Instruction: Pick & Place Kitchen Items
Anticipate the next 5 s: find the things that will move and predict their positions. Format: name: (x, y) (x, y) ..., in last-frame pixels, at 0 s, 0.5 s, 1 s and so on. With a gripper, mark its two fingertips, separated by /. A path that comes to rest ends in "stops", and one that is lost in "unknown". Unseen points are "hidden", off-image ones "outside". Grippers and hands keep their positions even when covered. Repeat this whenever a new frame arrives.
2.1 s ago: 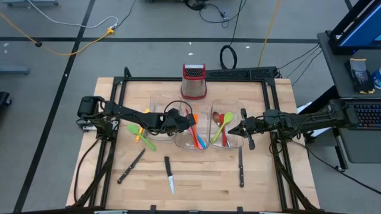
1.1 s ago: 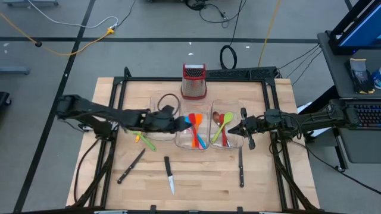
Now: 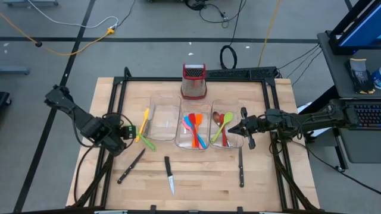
robot's left gripper: (122, 133)/(129, 132) (121, 138)/(129, 137) (125, 130)/(131, 128) (127, 127)/(132, 125) (128, 121)/(132, 118) (125, 114)/(130, 113) (123, 116)/(128, 116) (122, 116)/(126, 116) (121, 120)/(126, 121) (124, 121)/(130, 123) (125, 125)/(132, 126)

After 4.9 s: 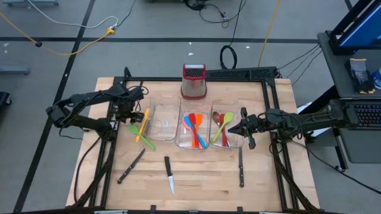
robot's left gripper: (125, 124)/(131, 125) (126, 126)/(133, 127) (127, 127)/(133, 128) (127, 128)/(133, 128) (127, 126)/(132, 126) (128, 125)/(129, 125) (125, 121)/(129, 122) (127, 118)/(133, 121) (132, 123)/(136, 127) (132, 133)/(137, 135) (133, 129)/(139, 130)

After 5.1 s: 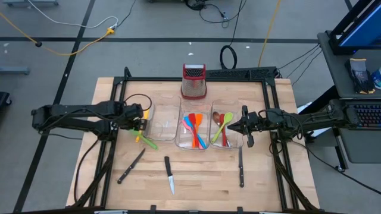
robot's left gripper: (133, 128)/(139, 129) (133, 130)/(140, 130) (133, 131)/(140, 128) (130, 135)/(136, 131) (129, 134)/(134, 129) (129, 135)/(134, 131) (128, 135)/(134, 131) (131, 135)/(137, 130) (130, 132)/(135, 129) (131, 129)/(131, 129) (132, 128)/(132, 128)

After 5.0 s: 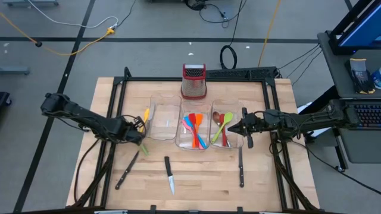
green silicone spoon: (139, 139) (138, 141) (137, 143) (137, 141) (153, 140) (176, 136) (193, 128) (194, 130) (194, 130) stops
robot's left gripper: (132, 128)/(132, 128) (134, 129)/(134, 128) (136, 130)/(136, 130) (142, 129)/(142, 129) (160, 124)/(160, 125) (185, 122)/(185, 123) (201, 118)/(201, 118) (201, 121)/(202, 121) (201, 122)/(201, 123) stops
robot's right gripper: (227, 129)/(227, 129) (227, 129)/(227, 129) (227, 128)/(227, 128) (227, 128)/(227, 128) (231, 137)/(231, 137) (224, 147)/(223, 146) (203, 142)/(201, 135) (195, 138)/(195, 125) (194, 134)/(194, 122) (193, 132)/(193, 123) (192, 132)/(192, 127)

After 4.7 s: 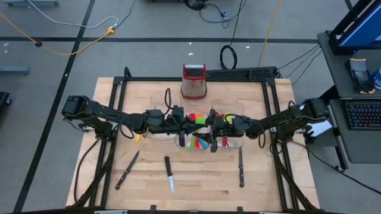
green silicone spoon: (196, 132) (196, 132) (196, 129) (197, 127) (197, 124) (196, 121) (194, 122) (194, 125) stops
robot's left gripper: (204, 124)/(204, 124) (204, 124)/(204, 125) (203, 127)/(203, 128) (202, 119)/(202, 127) (189, 103)/(192, 115) (177, 103)/(179, 116) (176, 119)/(176, 133) (175, 125)/(174, 140) (175, 126)/(174, 140) (171, 129)/(170, 143) (149, 133)/(155, 141)
robot's right gripper: (192, 133)/(192, 125) (192, 130)/(192, 129) (192, 131)/(192, 130) (192, 126)/(192, 125) (194, 125)/(194, 124) (193, 119)/(193, 119) (191, 121)/(191, 121) (191, 124)/(191, 124) (190, 125)/(192, 124) (191, 128)/(192, 125) (210, 131)/(210, 131)

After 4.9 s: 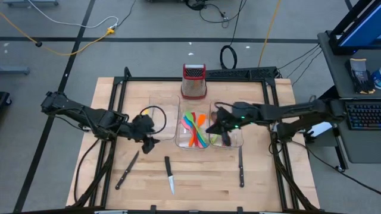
robot's left gripper: (156, 131)/(160, 141) (135, 137)/(143, 143) (128, 139)/(137, 145) (134, 138)/(142, 144) (133, 137)/(141, 143) (134, 133)/(142, 139) (135, 134)/(142, 140) (135, 134)/(142, 139) (137, 135)/(139, 137) (136, 137)/(137, 138) (135, 140)/(137, 140)
robot's right gripper: (206, 131)/(206, 131) (223, 129)/(223, 129) (233, 131)/(233, 131) stops

